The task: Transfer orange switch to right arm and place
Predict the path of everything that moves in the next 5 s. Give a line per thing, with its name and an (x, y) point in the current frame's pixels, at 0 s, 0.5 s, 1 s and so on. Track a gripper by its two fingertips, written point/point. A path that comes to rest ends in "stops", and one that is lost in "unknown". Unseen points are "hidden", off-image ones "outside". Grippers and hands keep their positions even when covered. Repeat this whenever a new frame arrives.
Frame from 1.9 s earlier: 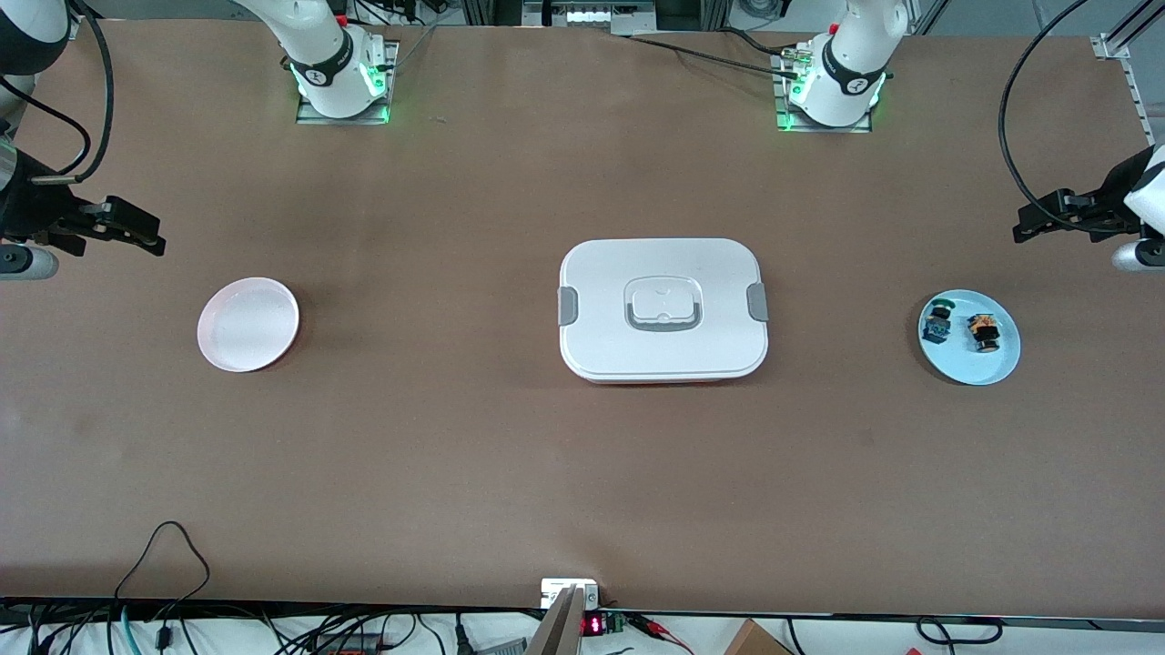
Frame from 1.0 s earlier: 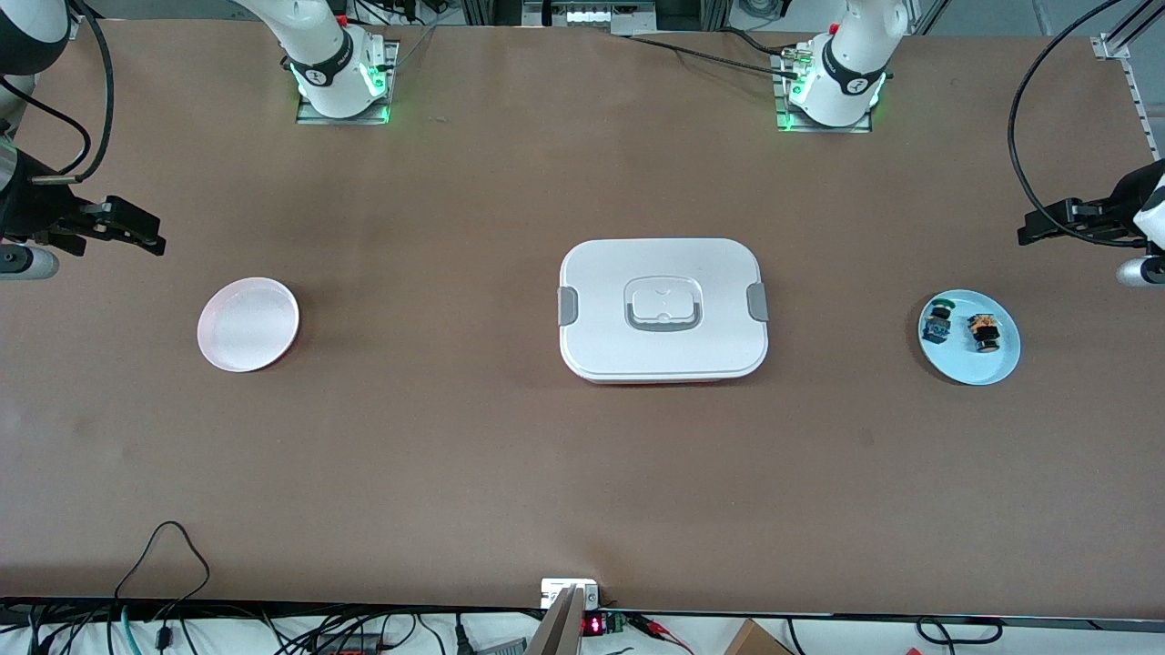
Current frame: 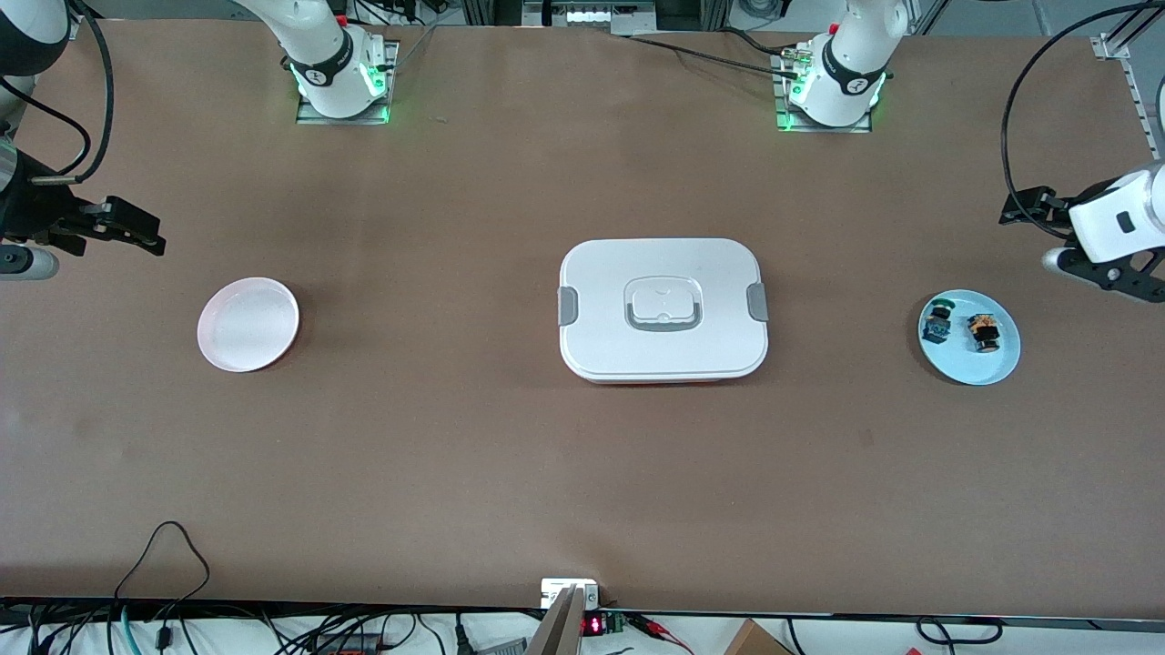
robot's left gripper: (1005, 218)/(1066, 240) (1038, 235)/(1065, 285) (1031, 273)/(1030, 323) (1010, 299)/(1007, 345) (1005, 305)/(1003, 352) (998, 307)/(1000, 352) (994, 307)/(998, 353) (991, 309)/(996, 355) (987, 308)/(991, 353) (982, 317)/(986, 351) (978, 317)/(982, 351)

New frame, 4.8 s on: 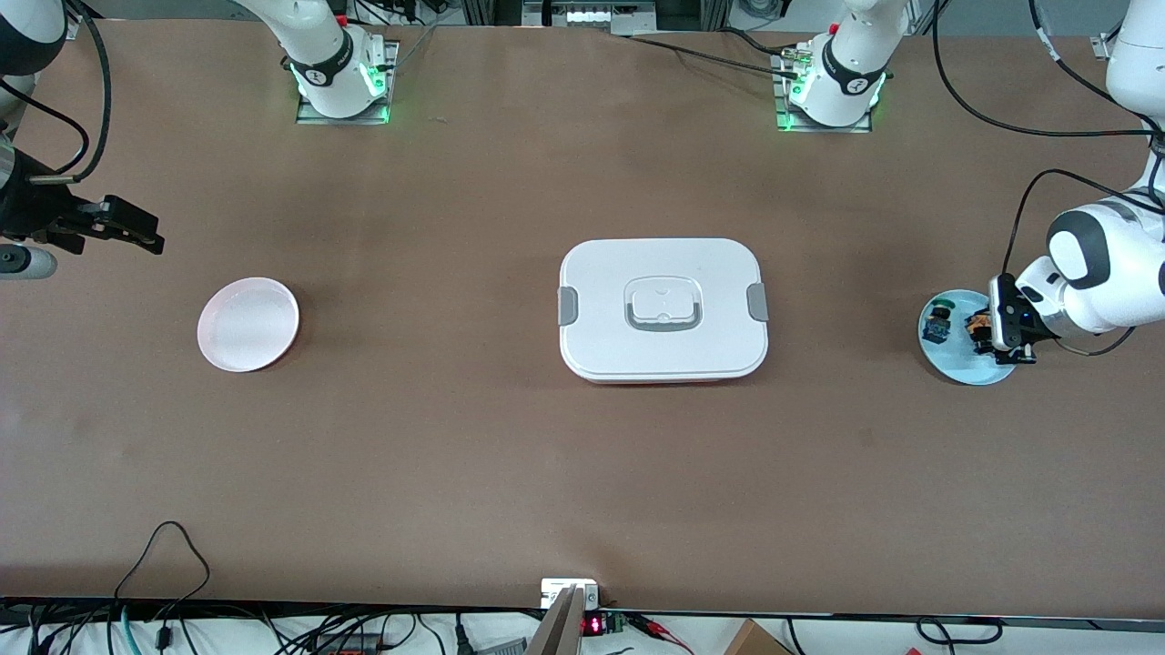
orange and black switch: (981, 333) (948, 323) (915, 312) (880, 302) (725, 273) (569, 245) (453, 213) (423, 208) stops
robot's left gripper: (981, 317)/(984, 352) (958, 307)/(958, 342) (976, 292)/(971, 331) (878, 278)/(869, 321) (720, 232)/(703, 283) (554, 205)/(543, 262) (443, 184)/(445, 243) (415, 178)/(421, 237) stops
robot's right gripper: (88, 249)/(159, 249) (88, 249)/(159, 249) (92, 249)/(163, 249) (92, 249)/(163, 249) (102, 255)/(173, 255) (134, 254)/(197, 252) (192, 240)/(241, 226) (296, 238)/(309, 222) (356, 225)/(344, 229) (395, 218)/(377, 226) (405, 218)/(386, 229)

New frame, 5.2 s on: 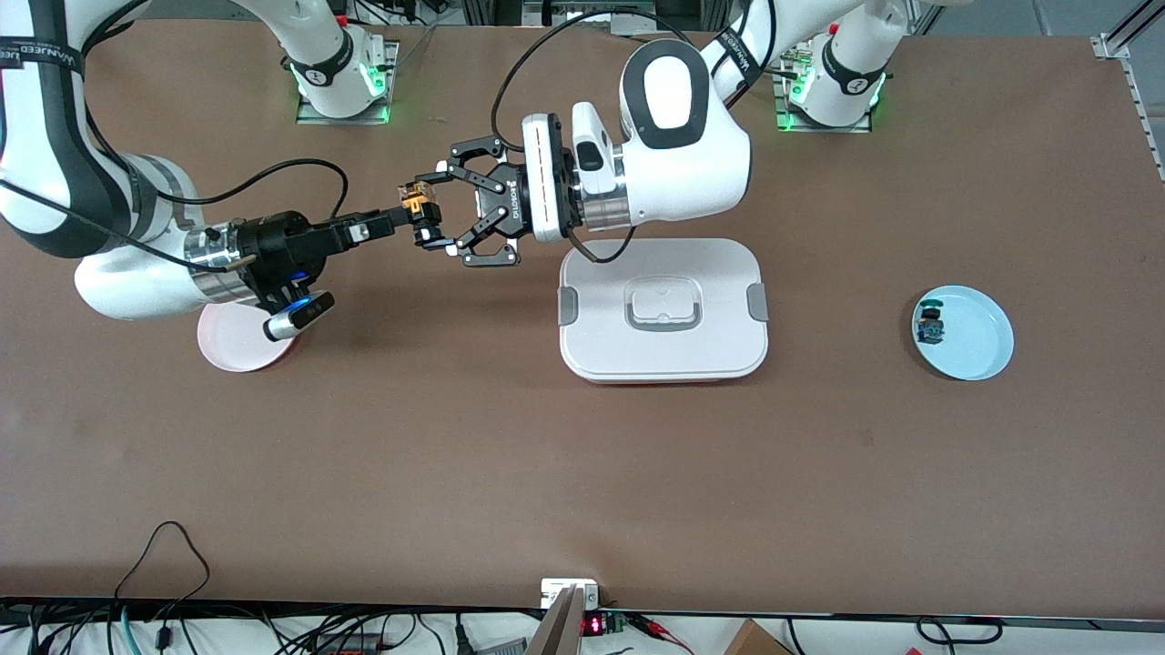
orange and black switch: (422, 215) (422, 215) (422, 216) (422, 217) (423, 219) (424, 221) (427, 222) (415, 229) (385, 232) (338, 239) (282, 264)
robot's left gripper: (417, 187)/(424, 245) (417, 187)/(424, 245) (418, 187)/(425, 245) (416, 188)/(424, 247) (417, 189)/(425, 250) (423, 187)/(434, 263) (460, 212)/(468, 291) (579, 241)/(571, 320) (719, 299)/(707, 371) (833, 352)/(826, 415) (934, 369)/(940, 429)
robot's right gripper: (413, 213)/(394, 224) (426, 206)/(408, 215) (431, 202)/(416, 209) (432, 198)/(423, 200) (432, 199)/(422, 201) (433, 197)/(423, 199) (438, 201)/(427, 201) (430, 207)/(419, 207) (391, 220)/(390, 215) (344, 229)/(352, 219) (264, 261)/(278, 246)

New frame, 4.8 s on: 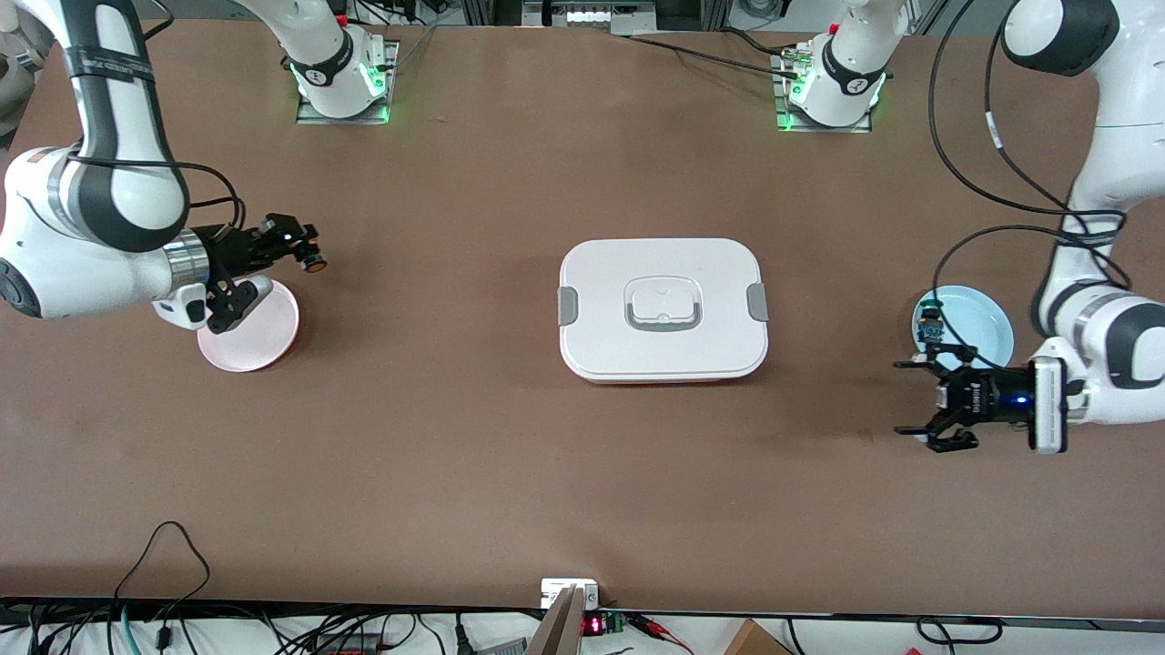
orange and black switch: (308, 249) (250, 282) (236, 302) (246, 309) stops
robot's left gripper: (895, 368)/(896, 428) (994, 369)/(1005, 428) (1124, 348)/(1159, 411) outside (1089, 248)/outside (1036, 201)/(1120, 218) (1000, 206)/(1077, 210) (979, 229)/(1049, 231) (979, 219)/(1047, 221) (968, 216)/(1036, 220) (986, 247)/(1058, 250)
robot's right gripper: (302, 246)/(314, 233) (234, 283)/(247, 265) (222, 308)/(231, 289) (233, 319)/(239, 299) (238, 328)/(244, 309) (232, 331)/(242, 300) (194, 343)/(218, 296) (179, 300)/(226, 268) (186, 246)/(245, 241) (106, 248)/(172, 250) (104, 277)/(170, 279)

